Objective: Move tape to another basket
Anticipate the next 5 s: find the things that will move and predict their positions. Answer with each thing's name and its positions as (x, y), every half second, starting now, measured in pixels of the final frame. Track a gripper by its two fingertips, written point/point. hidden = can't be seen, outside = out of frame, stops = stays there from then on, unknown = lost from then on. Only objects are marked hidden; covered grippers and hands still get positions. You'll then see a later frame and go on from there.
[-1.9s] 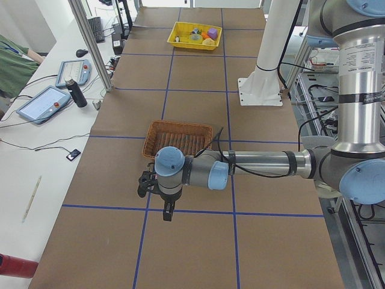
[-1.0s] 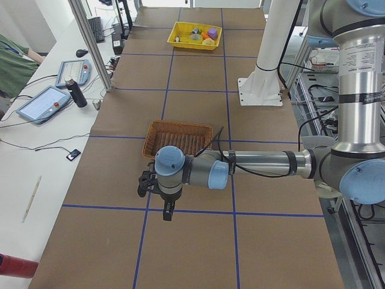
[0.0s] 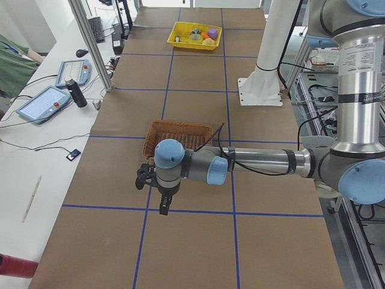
robot's left gripper: (166, 211)/(171, 189) (160, 206)/(167, 185) (159, 204)/(167, 184) (161, 206)/(168, 186) (162, 210)/(169, 190) stops
robot's right gripper: (184, 5)/(182, 1) (181, 7)/(178, 2) (182, 15)/(178, 11) (187, 25)/(180, 22) (190, 33)/(183, 30) (192, 37)/(185, 34) (194, 39)/(187, 37) (195, 39)/(188, 37) (195, 40)/(189, 38) (194, 40)/(191, 39) (193, 37)/(191, 37)

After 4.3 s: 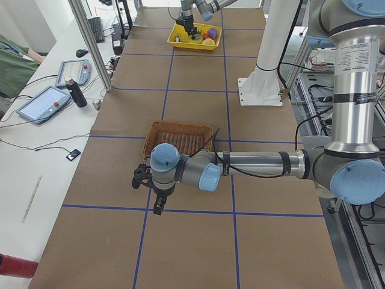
yellow tape roll: (196, 39) (193, 34) (191, 30) (183, 29) (173, 29) (175, 35) (177, 42) (179, 48) (184, 50) (190, 51) (196, 52)
robot's left gripper: (160, 210)/(167, 190) (160, 210)/(167, 189) (158, 208)/(165, 188) (142, 202)/(150, 182) (128, 196)/(137, 176) (128, 194)/(136, 173) (140, 176)/(143, 156) (150, 142)/(149, 123) (162, 105)/(160, 88) (182, 79)/(180, 64) (191, 67)/(188, 52)
robot's right gripper: (194, 40)/(191, 39) (193, 39)/(191, 39) (190, 31)/(188, 31) (181, 27)/(179, 26) (173, 30)/(172, 30) (172, 44)/(172, 43) (176, 50)/(176, 50) (179, 52)/(180, 53) (184, 55)/(184, 56) (190, 58)/(190, 60) (195, 58)/(195, 60)

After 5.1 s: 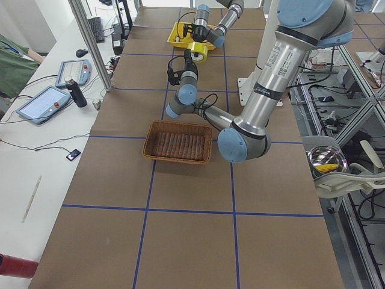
yellow tape roll: (197, 52) (200, 52) (203, 53) (205, 55) (205, 55) (205, 56) (204, 57) (204, 57) (204, 58) (197, 57) (172, 56)
robot's left gripper: (192, 66)/(189, 51) (198, 60)/(194, 46) (199, 58)/(196, 44) (200, 56)/(198, 45) (202, 56)/(200, 46) (203, 54)/(201, 48) (203, 54)/(202, 49) (203, 53)/(202, 49) (203, 53)/(202, 49) (201, 53)/(201, 49) (178, 53)/(177, 49)
robot's right gripper: (196, 58)/(195, 60) (199, 59)/(199, 61) (202, 60)/(201, 63) (203, 62)/(203, 64) (203, 61)/(203, 63) (203, 61)/(202, 64) (202, 57)/(201, 64) (202, 55)/(201, 63) (201, 55)/(201, 63) (194, 48)/(193, 55) (175, 36)/(175, 41)

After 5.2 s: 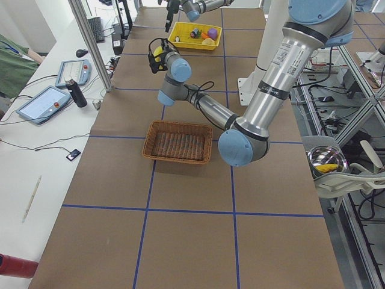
yellow tape roll: (162, 55) (157, 70) (157, 95) (164, 117) (174, 129) (177, 136) (177, 139) (177, 143) stops
robot's left gripper: (165, 51)/(164, 47) (155, 56)/(155, 52) (154, 84)/(154, 80) (163, 114)/(163, 110) (176, 124)/(176, 121) (177, 135)/(176, 132) (178, 141)/(178, 134) (175, 143)/(175, 130) (160, 164)/(164, 149) (150, 215)/(157, 194) (148, 222)/(155, 198)
robot's right gripper: (167, 31)/(167, 35) (153, 17)/(153, 17) (154, 12)/(153, 7) (167, 17)/(164, 10) (176, 19)/(173, 13) (180, 19)/(177, 14) (180, 17)/(178, 12) (179, 16)/(178, 10) (182, 11)/(181, 5) (188, 7)/(187, 2) (194, 7)/(193, 2)

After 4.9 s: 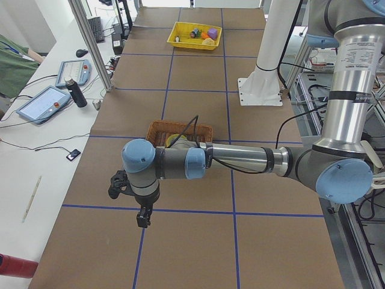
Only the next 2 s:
robot's left gripper: (148, 223)/(155, 200) (149, 217)/(157, 194) stops

